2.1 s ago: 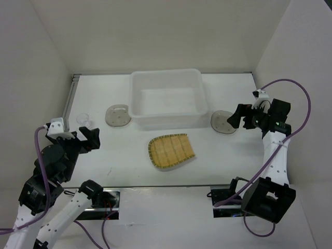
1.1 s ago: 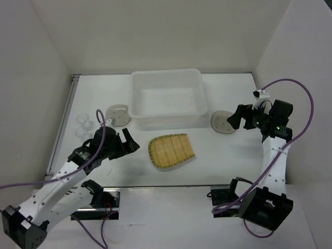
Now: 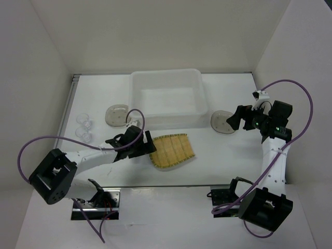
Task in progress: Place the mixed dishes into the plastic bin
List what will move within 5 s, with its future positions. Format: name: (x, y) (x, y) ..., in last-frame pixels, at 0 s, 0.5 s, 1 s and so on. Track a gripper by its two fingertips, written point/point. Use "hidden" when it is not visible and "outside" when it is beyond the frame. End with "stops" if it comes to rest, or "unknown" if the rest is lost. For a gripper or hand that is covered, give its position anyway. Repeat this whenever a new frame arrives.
woven bamboo tray: (170, 150) (170, 150) (177, 149) (167, 141) (172, 118) (168, 102) (159, 94) (159, 102) (159, 105) stops
white plastic bin: (168, 98) (168, 98) (168, 98) (168, 98) (168, 98) (168, 98) (168, 98) (168, 98) (162, 98) (156, 97) (156, 97)
smoky transparent plate: (118, 116) (118, 116) (118, 116) (118, 116) (118, 116) (118, 116) (118, 116) (118, 116) (114, 115) (110, 115) (110, 115)
robot's left gripper: (141, 153)/(155, 149) (149, 151)/(161, 148) (159, 146)/(159, 146) (150, 135)/(150, 135) (151, 122)/(151, 122) (151, 92)/(151, 92) (145, 88)/(145, 88) (145, 98)/(145, 98) (143, 99)/(145, 98) (138, 109)/(146, 106) (139, 81)/(153, 78)

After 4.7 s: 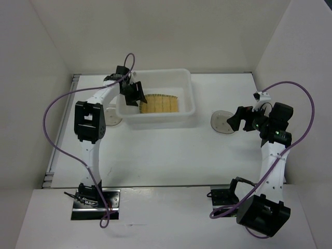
woven bamboo tray: (158, 106) (158, 106) (158, 106) (158, 106) (165, 105) (171, 105) (177, 104) stops
white plastic bin: (156, 97) (156, 97) (156, 97) (156, 97) (162, 97) (169, 96) (175, 96) stops
robot's left gripper: (139, 105)/(147, 102) (126, 73)/(142, 69) (114, 90)/(114, 90) (115, 94)/(115, 94) (123, 96)/(123, 96) (132, 95)/(132, 95) (137, 86)/(137, 86) (128, 89)/(133, 88) (104, 103)/(119, 97) (97, 112)/(111, 106) (99, 117)/(111, 112)

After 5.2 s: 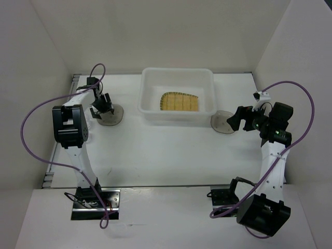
smoky transparent plate: (110, 115) (110, 115) (110, 115) (110, 115) (111, 114) (120, 112) (125, 110) (127, 109) (126, 108) (116, 101) (110, 77)
robot's left gripper: (101, 118)/(112, 114) (109, 117)/(109, 117) (92, 111)/(107, 106) (94, 115)/(109, 110) (98, 118)/(112, 113) (107, 115)/(113, 113) (114, 114)/(118, 113) (121, 113)/(122, 112) (121, 113)/(121, 113) (106, 108)/(106, 108) (99, 89)/(99, 89)

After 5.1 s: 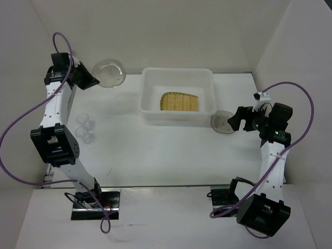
smoky transparent plate: (109, 73) (169, 71) (179, 84) (173, 95) (174, 100) (175, 103) stops
robot's left gripper: (100, 82)/(100, 82) (157, 76)/(157, 76) (167, 87)/(167, 87) (161, 98)/(161, 98) (159, 100)/(165, 98) (148, 86)/(159, 83) (129, 70)/(148, 69) (113, 104)/(132, 104) (124, 107)/(142, 109) stops
robot's right gripper: (229, 120)/(245, 118) (229, 120)/(245, 118) (228, 120)/(244, 118) (228, 120)/(244, 117) (228, 120)/(244, 118) (230, 119)/(246, 118) (231, 129)/(246, 133) (232, 130)/(245, 134) (235, 125)/(244, 128) (232, 123)/(240, 125) (231, 122)/(237, 124)

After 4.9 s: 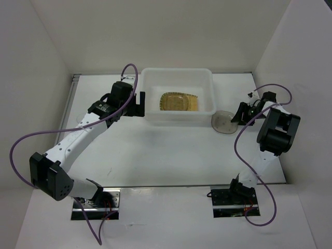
smoky transparent plate: (225, 122) (223, 123) (226, 122) (231, 108) (212, 86) (182, 86) (170, 87) (170, 94) (176, 95) stops
robot's left gripper: (126, 108)/(144, 110) (126, 109)/(144, 110) (122, 107)/(139, 108) (120, 107)/(137, 107) (119, 106)/(137, 107) (117, 105)/(135, 105) (120, 109)/(138, 110) (119, 108)/(137, 109) (118, 108)/(135, 108) (115, 106)/(132, 106) (112, 105)/(130, 104)
robot's right gripper: (231, 122)/(238, 124) (233, 124)/(234, 124) (238, 129)/(238, 129) (252, 110)/(252, 110) (225, 81)/(225, 81) (189, 79)/(189, 79) (179, 84)/(179, 84) (180, 90)/(180, 90) (183, 92)/(190, 92) (187, 84)/(197, 83) (177, 101)/(188, 98)

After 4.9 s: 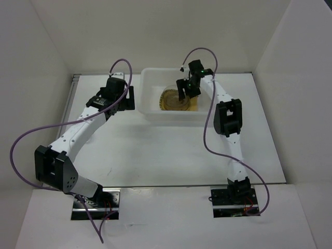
smoky transparent plate: (175, 97) (169, 98) (173, 104) (173, 104) (174, 104) (175, 104) stops
robot's left gripper: (113, 105)/(130, 104) (113, 105)/(131, 104) (113, 105)/(131, 104) (114, 105)/(131, 104) (117, 107)/(132, 106) (100, 112)/(119, 109) (98, 103)/(118, 99) (88, 121)/(101, 115) (76, 130)/(84, 123) (74, 133)/(80, 128) (78, 139)/(80, 137)
robot's right gripper: (179, 100)/(189, 97) (179, 98)/(180, 98) (186, 101)/(187, 101) (183, 99)/(197, 93) (183, 118)/(193, 112) (188, 99)/(202, 90) (193, 112)/(207, 107) (196, 93)/(211, 89) (213, 92)/(229, 85) (211, 99)/(226, 92) (211, 99)/(227, 93)

